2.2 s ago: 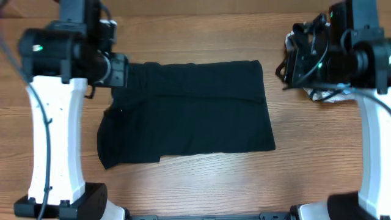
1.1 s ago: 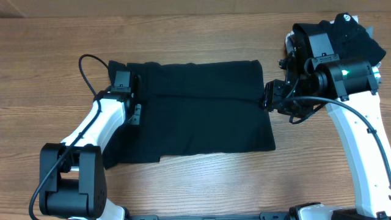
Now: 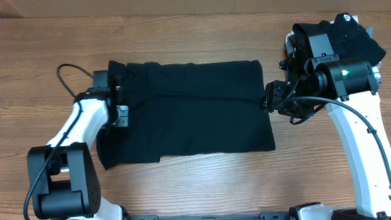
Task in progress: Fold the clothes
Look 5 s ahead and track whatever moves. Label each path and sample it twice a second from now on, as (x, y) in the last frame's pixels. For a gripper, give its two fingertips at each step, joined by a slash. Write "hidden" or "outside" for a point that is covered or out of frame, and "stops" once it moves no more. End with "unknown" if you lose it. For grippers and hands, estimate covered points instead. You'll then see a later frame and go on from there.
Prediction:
black T-shirt: (185, 111) (181, 114) (180, 114) (179, 115) (179, 115) (179, 115) (179, 115) (179, 115) (179, 115) (178, 112) (176, 109)
robot's left gripper: (113, 122)/(113, 122) (90, 124)/(90, 124) (71, 134)/(81, 129) (60, 116)/(83, 101) (69, 88)/(98, 78) (112, 117)/(140, 110) (117, 139)/(142, 130) (121, 148)/(144, 138) (121, 144)/(145, 134) (117, 124)/(141, 115) (112, 117)/(135, 110)
robot's right gripper: (261, 107)/(279, 110) (260, 106)/(279, 110) (260, 107)/(279, 110) (261, 103)/(281, 107) (274, 114)/(300, 121) (261, 121)/(288, 129) (249, 118)/(272, 122) (236, 123)/(257, 123) (236, 125)/(256, 124) (236, 113)/(256, 112) (236, 110)/(256, 110)

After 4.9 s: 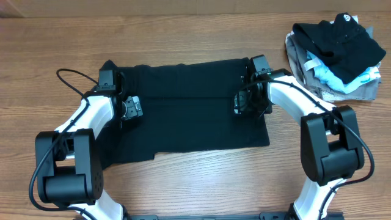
black T-shirt: (176, 109) (176, 109) (176, 109) (176, 109) (176, 109) (176, 109) (176, 109) (174, 108) (173, 107) (169, 103) (163, 101)
robot's left gripper: (112, 118)/(135, 110) (107, 118)/(133, 111) (99, 109)/(127, 102) (95, 138)/(127, 127) (125, 160)/(149, 151) (138, 170)/(159, 163) (142, 165)/(154, 160) (141, 163)/(141, 163) (136, 148)/(136, 148) (121, 120)/(121, 120) (98, 95)/(108, 92)
robot's right gripper: (236, 110)/(256, 110) (238, 96)/(263, 97) (255, 94)/(285, 97) (274, 128)/(305, 135) (257, 126)/(283, 134) (254, 121)/(280, 129) (253, 118)/(280, 125) (253, 118)/(279, 124) (253, 118)/(280, 124) (253, 120)/(280, 126) (252, 123)/(278, 129)

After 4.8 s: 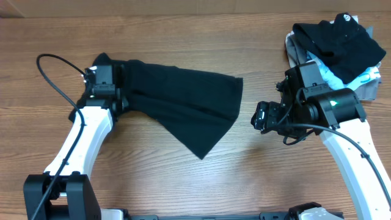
robot's left gripper: (103, 97)/(103, 97) (103, 113)/(120, 108) (106, 122)/(123, 118) (104, 119)/(118, 116) (111, 119)/(115, 119) (113, 122)/(113, 122) (113, 106)/(113, 106) (71, 97)/(84, 92) (80, 107)/(97, 99) (99, 115)/(114, 111) (93, 107)/(110, 105)

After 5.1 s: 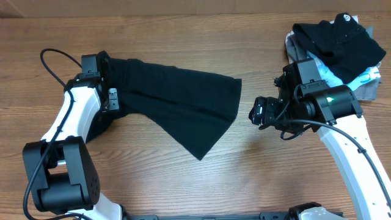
robot's left gripper: (93, 106)/(109, 104) (95, 112)/(110, 110) (94, 112)/(106, 111) (94, 108)/(103, 107) (99, 115)/(99, 115) (94, 96)/(94, 96) (97, 91)/(98, 91) (98, 90)/(98, 90) (98, 90)/(98, 90) (98, 90)/(98, 90) (96, 95)/(97, 95)
robot's right gripper: (250, 117)/(276, 123) (250, 117)/(276, 124) (250, 117)/(276, 123) (250, 117)/(276, 123) (250, 117)/(276, 123) (243, 121)/(269, 125) (197, 154)/(220, 150) (191, 153)/(208, 151) (192, 157)/(209, 158) (197, 158)/(197, 158) (226, 146)/(226, 146)

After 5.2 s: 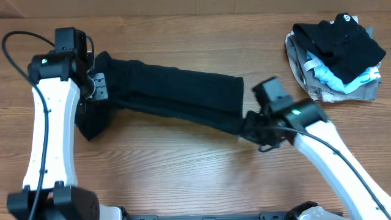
black T-shirt: (159, 94) (174, 108) (174, 108) (173, 103) (174, 104) (175, 107) (177, 110) stops
robot's left gripper: (93, 97)/(93, 97) (107, 113)/(107, 113) (117, 103)/(117, 103) (114, 78)/(114, 78) (120, 85)/(121, 85) (116, 106)/(116, 106) (113, 126)/(113, 126) (121, 104)/(121, 104) (115, 94)/(134, 91) (95, 115)/(111, 106) (103, 112)/(114, 102)
robot's right gripper: (245, 136)/(246, 136) (263, 150)/(264, 150) (260, 120)/(260, 120) (252, 102)/(252, 102) (254, 110)/(254, 110) (267, 127)/(267, 127) (269, 149)/(269, 149) (255, 127)/(255, 127) (238, 117)/(259, 125) (238, 121)/(262, 129) (238, 121)/(262, 129)

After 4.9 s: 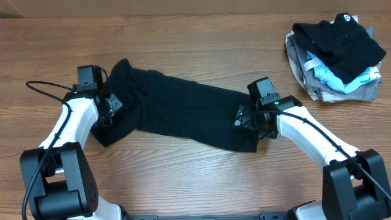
black T-shirt: (175, 110) (175, 110) (173, 108) (171, 106) (171, 104) (170, 103) (170, 103) (173, 103) (177, 103) (179, 104) (180, 105)
robot's left gripper: (104, 115)/(115, 105) (108, 105)/(109, 105) (102, 82)/(102, 82) (94, 56)/(94, 56) (104, 76)/(104, 76) (102, 99)/(116, 94) (86, 87)/(117, 76) (83, 85)/(114, 74) (83, 87)/(115, 77) (83, 86)/(115, 76) (101, 89)/(130, 83)
robot's right gripper: (238, 121)/(262, 129) (238, 121)/(263, 129) (238, 121)/(263, 130) (238, 121)/(263, 129) (238, 122)/(263, 130) (236, 120)/(262, 129) (239, 119)/(258, 125) (264, 126)/(265, 126) (262, 103)/(262, 103) (201, 105)/(220, 106) (223, 98)/(249, 102)

